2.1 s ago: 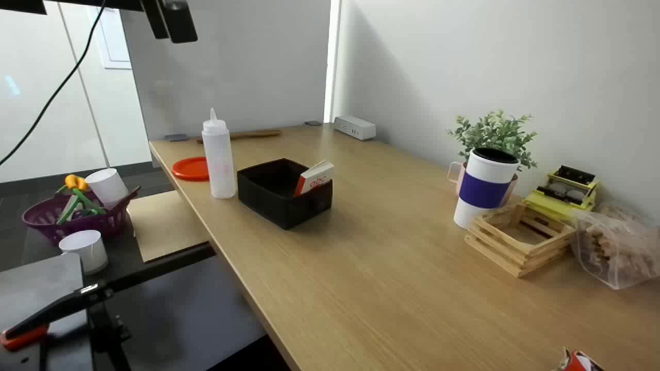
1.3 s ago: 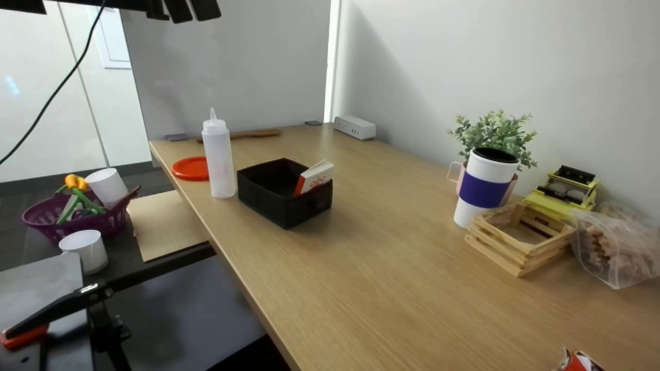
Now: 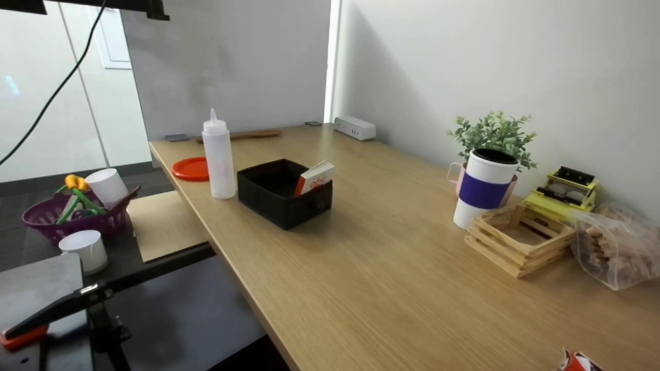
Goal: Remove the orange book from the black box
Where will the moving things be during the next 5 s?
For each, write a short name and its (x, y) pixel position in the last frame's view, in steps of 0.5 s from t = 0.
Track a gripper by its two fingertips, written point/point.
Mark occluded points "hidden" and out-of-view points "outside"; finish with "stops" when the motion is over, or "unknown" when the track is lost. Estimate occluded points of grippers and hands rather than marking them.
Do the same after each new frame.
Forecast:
gripper: outside outside (337, 23)/(290, 12) (349, 74)/(301, 50) (346, 75)/(299, 51) (335, 103)/(297, 75) (332, 120)/(299, 91) (332, 124)/(303, 96) (332, 154)/(310, 125) (318, 161)/(299, 131) (315, 168)/(297, 138)

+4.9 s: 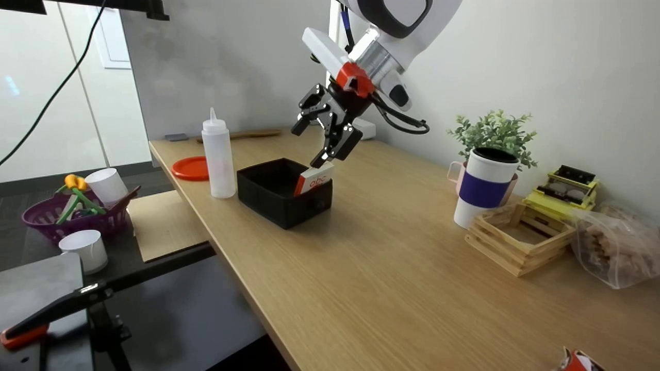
gripper: (314, 167)/(295, 137) (319, 176)/(300, 144) (311, 179)/(292, 148) (312, 182)/(294, 150) (315, 183)/(296, 150) (330, 193)/(307, 163) (337, 194)/(311, 165) (332, 190)/(306, 162) (332, 199)/(307, 170) (328, 197)/(307, 172) (318, 193)/(310, 183)

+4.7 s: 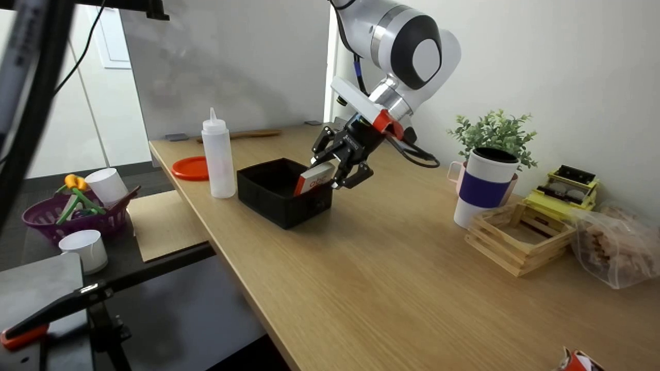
orange and white book: (310, 188) (308, 188) (305, 188) (300, 185) (294, 182) (291, 184) (295, 187) stops
gripper: (323, 196)/(308, 178) (315, 190)/(311, 185) (314, 188)/(310, 183) (309, 184)/(305, 180) (298, 182)/(295, 177) (294, 184)/(291, 179) (306, 188)/(301, 183) (321, 193)/(299, 179) (324, 192)/(292, 171) (313, 196)/(285, 173) (307, 195)/(282, 172)

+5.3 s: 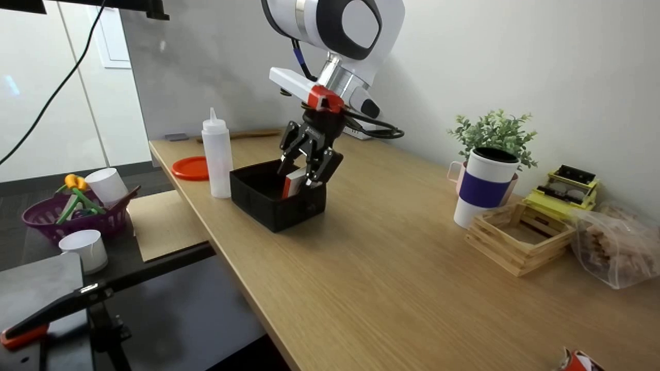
orange and white book: (296, 191) (295, 189) (298, 188) (296, 187) (284, 178) (277, 171) (279, 165) (282, 149) (287, 136) (308, 142) (335, 160)
gripper: (301, 195)/(282, 176) (292, 193)/(286, 187) (291, 192)/(287, 188) (289, 191)/(285, 188) (274, 181)/(271, 177) (264, 172)/(261, 169) (273, 169)/(270, 166) (273, 152)/(270, 151) (274, 135)/(271, 133) (295, 142)/(293, 139) (324, 163)/(321, 158)

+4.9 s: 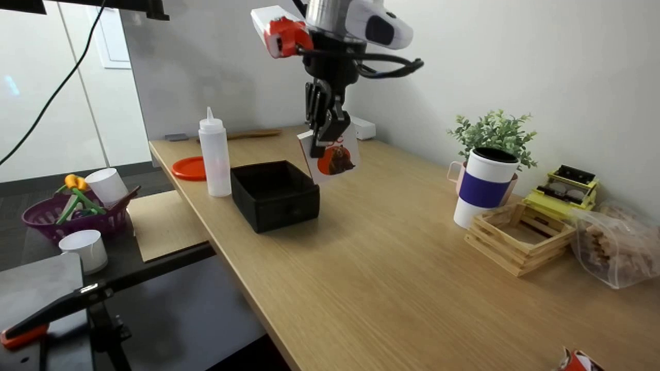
orange and white book: (330, 154) (347, 178) (349, 185) (343, 186) (338, 197) (332, 209) (326, 222) (346, 209) (358, 203) stops
gripper: (317, 156)/(314, 152) (334, 181)/(332, 177) (334, 187)/(333, 182) (325, 186)/(325, 182) (322, 194)/(319, 189) (314, 215)/(309, 211) (328, 222)/(320, 218) (351, 210)/(344, 207) (362, 203)/(355, 201) stops

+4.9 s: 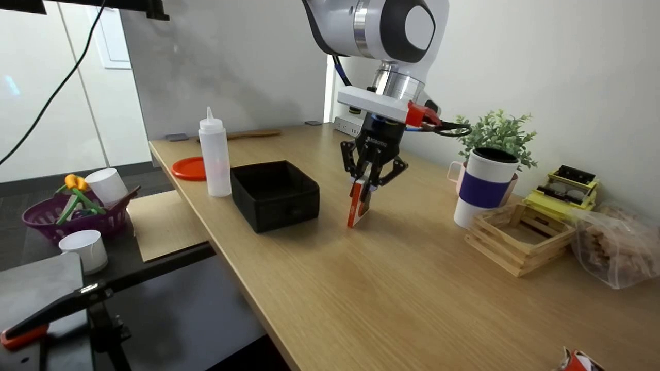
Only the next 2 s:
gripper: (363, 201)/(354, 198) (375, 203)/(345, 190) (381, 198)/(342, 182) (362, 175)/(324, 159) (341, 157)/(303, 143)

